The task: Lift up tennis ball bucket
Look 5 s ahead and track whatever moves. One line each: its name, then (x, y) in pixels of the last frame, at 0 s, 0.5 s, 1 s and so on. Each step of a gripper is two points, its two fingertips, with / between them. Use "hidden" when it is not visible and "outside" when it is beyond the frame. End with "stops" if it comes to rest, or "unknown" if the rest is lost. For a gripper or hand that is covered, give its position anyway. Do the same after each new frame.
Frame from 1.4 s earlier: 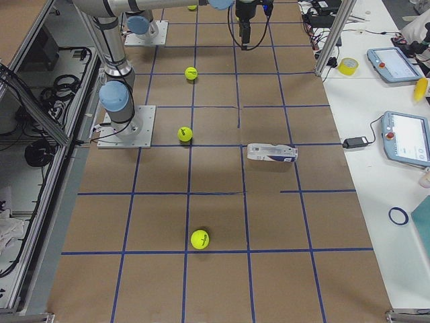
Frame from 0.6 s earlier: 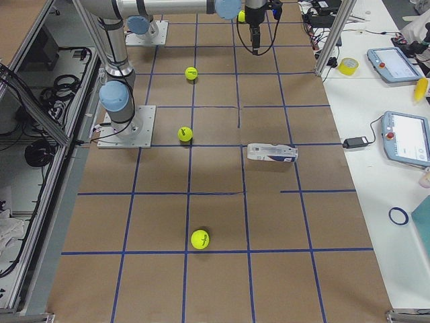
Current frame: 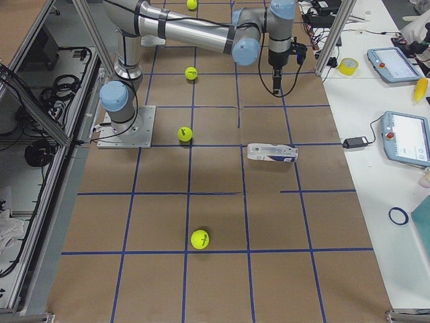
clear tennis ball can: (272, 153) (272, 153) (272, 153) (272, 153) (272, 150) (271, 128) (270, 106) (266, 84) (255, 70) (245, 59) (246, 60)
robot's right gripper: (276, 80)/(276, 93) (291, 127)/(290, 142) (294, 138)/(295, 153) (290, 144)/(291, 160) (291, 147)/(292, 162) (292, 146)/(293, 159) (292, 111)/(296, 123) (278, 71)/(288, 78) (255, 49)/(266, 52) (242, 47)/(254, 47) (238, 49)/(250, 47)

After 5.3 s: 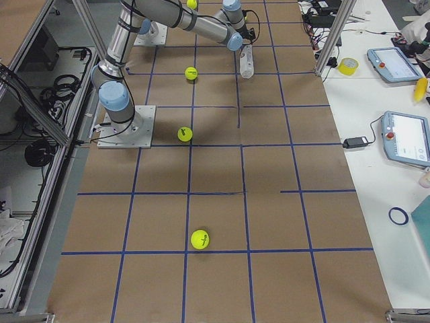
robot's left gripper: outside outside outside outside outside (239, 12)/(241, 17) (245, 26)/(246, 30) (246, 38)/(248, 40) (246, 44)/(248, 45) (243, 48)/(247, 48) (244, 50)/(247, 50)
robot's right gripper: (239, 47)/(252, 44) (246, 45)/(261, 44) (260, 45)/(276, 47) (261, 42)/(275, 50) (232, 36)/(238, 48) (219, 37)/(222, 51) (227, 38)/(230, 51) stops

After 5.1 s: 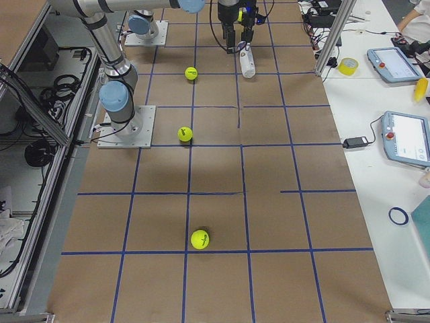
clear tennis ball can: (247, 60) (254, 46) (259, 37) stops
robot's left gripper: (246, 49)/(248, 49) (260, 35)/(261, 35) (266, 20)/(266, 20) (267, 24)/(267, 25) (265, 32)/(265, 32) (264, 32)/(264, 35) (263, 21)/(264, 31) (258, 2)/(259, 11) outside outside outside

